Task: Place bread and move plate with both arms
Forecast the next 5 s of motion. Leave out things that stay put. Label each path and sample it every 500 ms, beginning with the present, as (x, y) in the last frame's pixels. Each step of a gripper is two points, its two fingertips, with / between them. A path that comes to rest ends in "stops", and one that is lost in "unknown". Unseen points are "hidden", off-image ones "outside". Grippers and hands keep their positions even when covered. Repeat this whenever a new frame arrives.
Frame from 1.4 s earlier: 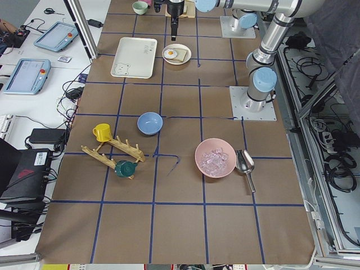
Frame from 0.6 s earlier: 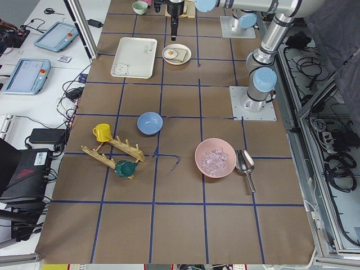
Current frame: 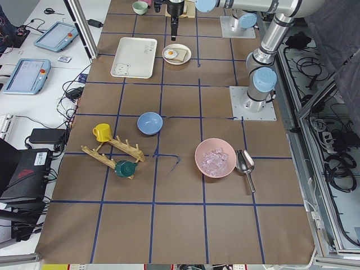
robot's right gripper: outside outside outside outside outside outside outside outside (179, 6)/outside (176, 6)/outside (175, 4)/outside

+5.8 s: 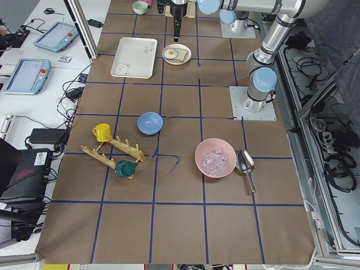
loose bread slice: hidden hidden hidden hidden hidden hidden hidden (163, 37) (168, 48) (171, 50) (173, 51)
robot's right gripper: (178, 6)/(179, 3) (178, 6)/(179, 5) (178, 5)/(178, 5) (178, 4)/(178, 4) (177, 1)/(177, 1) outside (162, 4)/(162, 4) (164, 29)/(164, 29) (169, 41)/(169, 40) (171, 43)/(171, 42) (174, 45)/(174, 45)

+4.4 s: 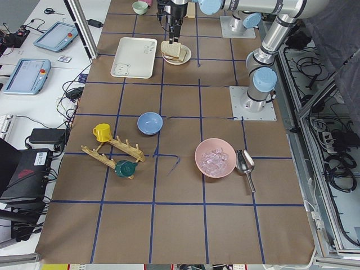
robot's right gripper: (171, 43)/(171, 42) (173, 45)/(173, 44) (176, 46)/(176, 46) (174, 45)/(174, 44) (166, 29)/(166, 24) outside outside outside stops

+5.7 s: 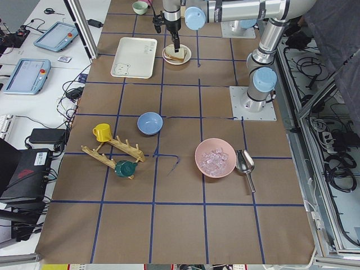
loose bread slice: (175, 53) (175, 53) (175, 53) hidden hidden hidden hidden (159, 48) (150, 51) (140, 54) (137, 55)
round cream plate with bread and fried egg: (177, 54) (177, 54) (177, 54) (177, 55) (177, 55) (172, 53) (166, 51) (161, 49) (152, 51) (143, 55) (139, 56)
robot's left gripper: (177, 53)/(173, 42) (179, 66)/(175, 55) (180, 69)/(177, 59) (181, 70)/(179, 62) (179, 67)/(179, 66) (176, 65)/(176, 64) (172, 60)/(172, 60) (160, 59)/(160, 58) (145, 61)/(145, 60) (143, 65)/(143, 64) (144, 66)/(143, 63)

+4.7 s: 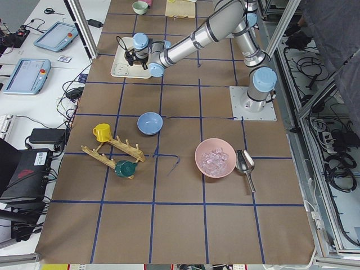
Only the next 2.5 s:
robot's left gripper: (144, 65)/(143, 65) (144, 65)/(142, 58) (154, 53)/(150, 41) (175, 40)/(169, 29) (183, 39)/(179, 28) (170, 41)/(170, 31)

